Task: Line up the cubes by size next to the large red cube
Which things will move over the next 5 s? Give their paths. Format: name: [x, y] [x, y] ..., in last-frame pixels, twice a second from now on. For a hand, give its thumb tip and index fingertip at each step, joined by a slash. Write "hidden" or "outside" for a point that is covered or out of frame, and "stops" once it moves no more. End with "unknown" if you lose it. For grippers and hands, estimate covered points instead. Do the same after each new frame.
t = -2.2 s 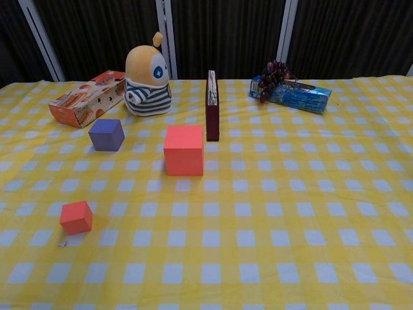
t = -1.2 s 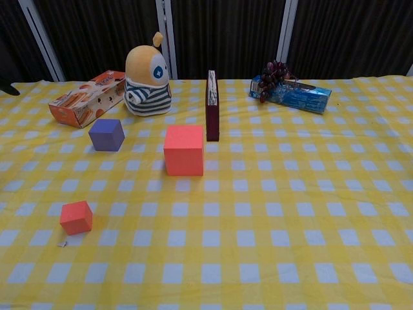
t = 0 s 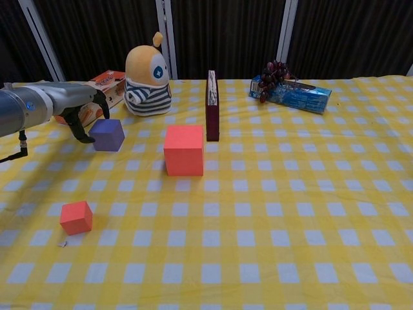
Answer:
purple cube: [107, 135] [111, 138] [125, 141] [131, 150] [142, 151] [147, 152] [150, 152] stops
left robot hand: [94, 140]/[107, 119] [105, 145]/[115, 124] [118, 148]/[129, 125] [125, 156]/[134, 133] [137, 159]/[143, 135] [143, 160]/[148, 137] [147, 159]/[152, 136] [144, 163]/[150, 138] [137, 161]/[147, 130] [94, 171]/[109, 138] [45, 196]/[65, 164]

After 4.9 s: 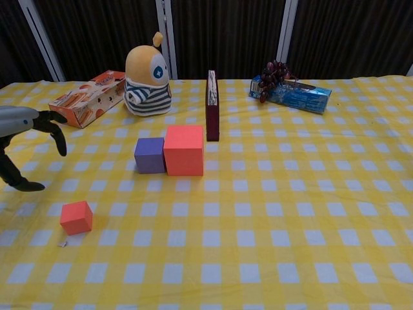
small red cube: [77, 218] [77, 218] [77, 218] [80, 206] [86, 170] [109, 156] [120, 155] [130, 158] stops
left robot hand: [44, 187]/[64, 155] [50, 219]/[68, 187] [63, 229]/[78, 200] [75, 214]/[85, 192] [81, 177]/[90, 158] [106, 162]/[113, 145] [117, 161]/[124, 144] [125, 165]/[132, 147] [114, 169]/[123, 149] [89, 167]/[102, 152] [80, 176]/[95, 161]

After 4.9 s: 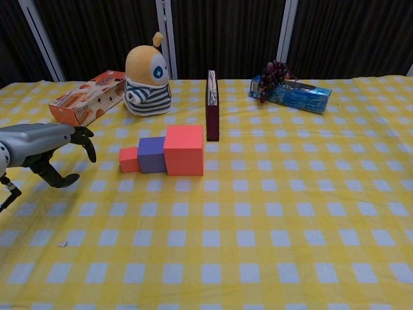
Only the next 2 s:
small red cube: [130, 160] [130, 160] [132, 159] [136, 158] [139, 158]
left robot hand: [79, 176]/[94, 161] [91, 176]/[105, 161] [108, 174]/[121, 159] [114, 174]/[125, 159] [113, 175]/[125, 160]

